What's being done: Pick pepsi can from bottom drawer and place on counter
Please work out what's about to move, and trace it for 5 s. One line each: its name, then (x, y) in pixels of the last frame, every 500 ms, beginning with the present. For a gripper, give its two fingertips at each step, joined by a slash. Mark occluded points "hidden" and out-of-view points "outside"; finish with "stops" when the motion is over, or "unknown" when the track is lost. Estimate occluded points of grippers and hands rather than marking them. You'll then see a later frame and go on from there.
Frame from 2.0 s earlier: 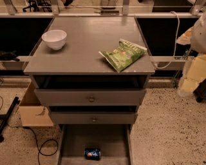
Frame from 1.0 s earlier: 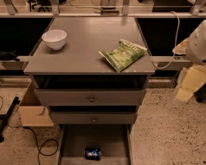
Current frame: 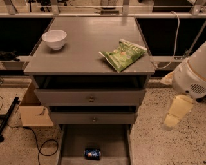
robot gripper with yellow fingers: (166, 129)/(161, 81) (162, 134)/(155, 86) (160, 131)/(155, 87) (152, 133)/(151, 94) (146, 137)/(148, 101) (142, 141)/(145, 108) (137, 146)/(141, 114) (139, 151)/(143, 118) (128, 160)/(134, 130) (120, 164)/(124, 136) (111, 164)/(117, 141)

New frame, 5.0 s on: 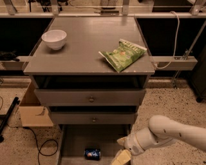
robot gripper with yellow fingers: (111, 164)/(117, 141) (107, 164)/(115, 141) (105, 164)/(113, 143) (105, 164)/(113, 145) (107, 164)/(116, 145) (108, 164)/(119, 144) (109, 164)/(119, 144) (107, 162)/(118, 143) (105, 159)/(118, 142) (105, 160)/(119, 139) (105, 160)/(119, 136)

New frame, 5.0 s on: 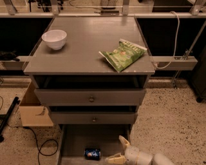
robot gripper with yellow fingers: (105, 160)/(119, 136) (104, 162)/(118, 137) (103, 164)/(117, 139) (101, 164)/(116, 140) (100, 164)/(115, 140) (98, 164)/(113, 141) (96, 163)/(111, 141) (96, 160)/(112, 140) (94, 159)/(110, 139) (93, 156)/(108, 134) (93, 152)/(108, 130)

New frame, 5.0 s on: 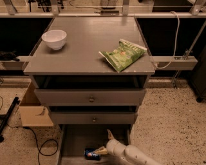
robot gripper with yellow fingers: (93, 152)/(108, 130) (93, 154)/(106, 129) (95, 153)/(106, 128) (94, 155)/(106, 130) (94, 157)/(105, 131) (92, 159)/(102, 133) (88, 161)/(96, 135) (86, 163)/(94, 136) (88, 163)/(95, 136) (90, 162)/(97, 136) (91, 162)/(98, 137)

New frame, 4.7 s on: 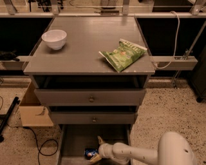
blue pepsi can: (93, 154) (93, 154) (92, 154) (92, 152) (92, 151) (93, 151) (95, 149) (100, 146) (107, 144) (117, 142) (122, 139)
robot gripper with yellow fingers: (90, 161)/(98, 136) (91, 163)/(98, 137) (90, 160)/(97, 140) (90, 157)/(95, 143) (91, 156)/(95, 144) (92, 156)/(96, 144) (94, 154)/(99, 143) (99, 151)/(103, 140) (106, 150)/(110, 138) (115, 148)/(120, 136) (121, 145)/(126, 133)

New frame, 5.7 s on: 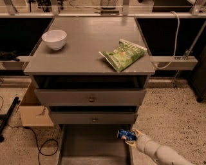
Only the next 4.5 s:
blue pepsi can: (127, 135) (132, 132) (134, 131) (133, 130) (135, 126) (136, 123) (136, 122) (135, 121) (137, 118) (138, 116)
robot gripper with yellow fingers: (125, 141)/(131, 130) (131, 139)/(137, 126) (132, 138)/(139, 125) (131, 136)/(138, 123) (133, 133)/(140, 119) (134, 130)/(141, 116) (134, 129)/(140, 114) (134, 127)/(139, 112) (136, 125)/(140, 109) (136, 124)/(141, 107)

